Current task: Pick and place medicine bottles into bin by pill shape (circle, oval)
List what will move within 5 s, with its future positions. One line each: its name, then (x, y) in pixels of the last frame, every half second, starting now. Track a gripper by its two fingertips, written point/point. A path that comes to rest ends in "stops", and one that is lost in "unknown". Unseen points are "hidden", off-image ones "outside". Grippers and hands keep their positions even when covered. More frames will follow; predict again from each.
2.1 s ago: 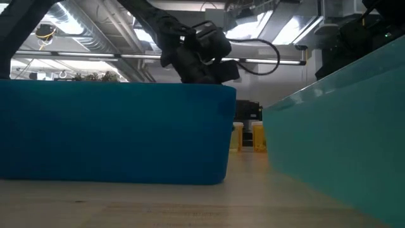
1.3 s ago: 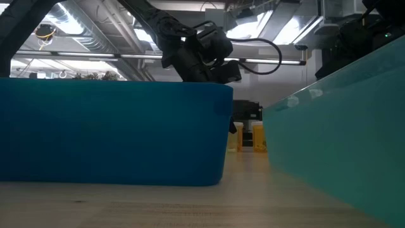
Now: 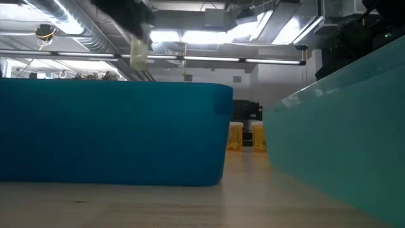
robot's left gripper: (148, 42)/(143, 38) (128, 102)/(121, 101) (130, 108)/(125, 106) (135, 127)/(129, 127) (139, 127)/(129, 126) (185, 62)/(176, 57) (174, 50)/(167, 52) (138, 29)/(136, 26) (141, 65)/(144, 65) (138, 69)/(138, 72) (128, 66)/(129, 65)

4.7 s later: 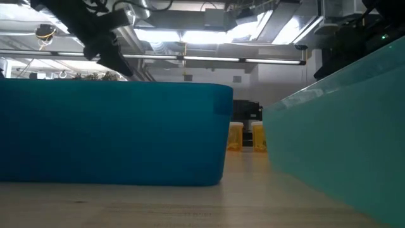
robot's left gripper: (132, 73)/(133, 75) (121, 55)/(124, 53) (114, 73)/(115, 68) stops
robot's right gripper: (316, 78)/(324, 87) (316, 78)/(324, 88) (316, 78)/(324, 88) (316, 79)/(324, 88) (316, 79)/(324, 88) (316, 78)/(323, 86) (314, 70)/(317, 81) (318, 19)/(316, 38) (373, 67)/(382, 75) (395, 60)/(392, 72) outside

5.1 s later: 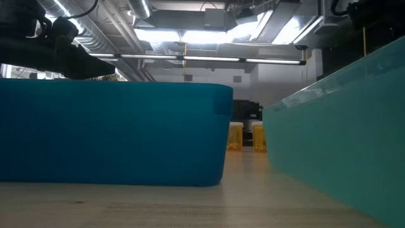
robot's right gripper: outside outside outside outside outside (399, 144)/(399, 141) (384, 144)/(387, 140) (383, 134)/(385, 132) (335, 54)/(336, 62) (353, 62)/(338, 75) (374, 121)/(346, 123)

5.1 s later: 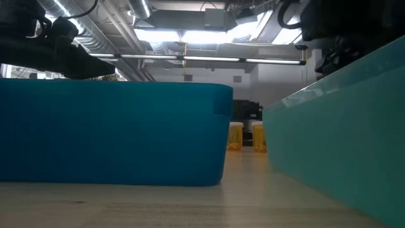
robot's right gripper: (375, 125)/(346, 126) (374, 129)/(345, 129) (376, 127)/(341, 129) (368, 94)/(328, 104) (326, 65)/(295, 61) (305, 64)/(302, 56) (269, 83)/(274, 80) (307, 108)/(306, 111) (305, 135)/(307, 133) (295, 131)/(298, 130) (294, 131)/(298, 130)

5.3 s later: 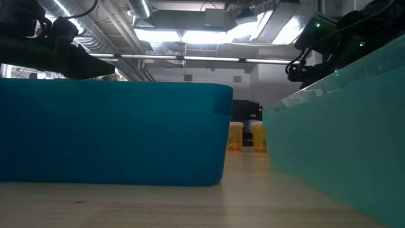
orange pill bottle with white cap: hidden hidden (340, 58) (392, 67) hidden hidden hidden hidden hidden hidden hidden
robot's right gripper: (294, 130)/(298, 129) (283, 81)/(283, 86) (355, 37)/(335, 55) outside/(400, 74) outside/(395, 120) outside/(394, 121) outside/(394, 121) outside/(385, 119) outside/(386, 119) outside/(381, 120) outside/(392, 124)

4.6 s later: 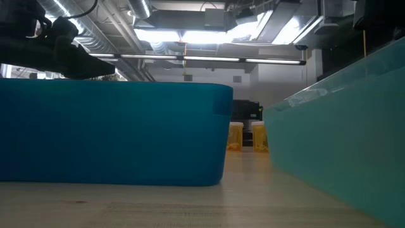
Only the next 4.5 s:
robot's right gripper: outside/(381, 120) outside/(391, 123) (371, 25)/(345, 41) (296, 23)/(294, 24) (290, 77)/(293, 69) (298, 132)/(293, 135) (262, 134)/(261, 133) (254, 133)/(256, 132) (252, 137)/(254, 136) (260, 122)/(262, 123)

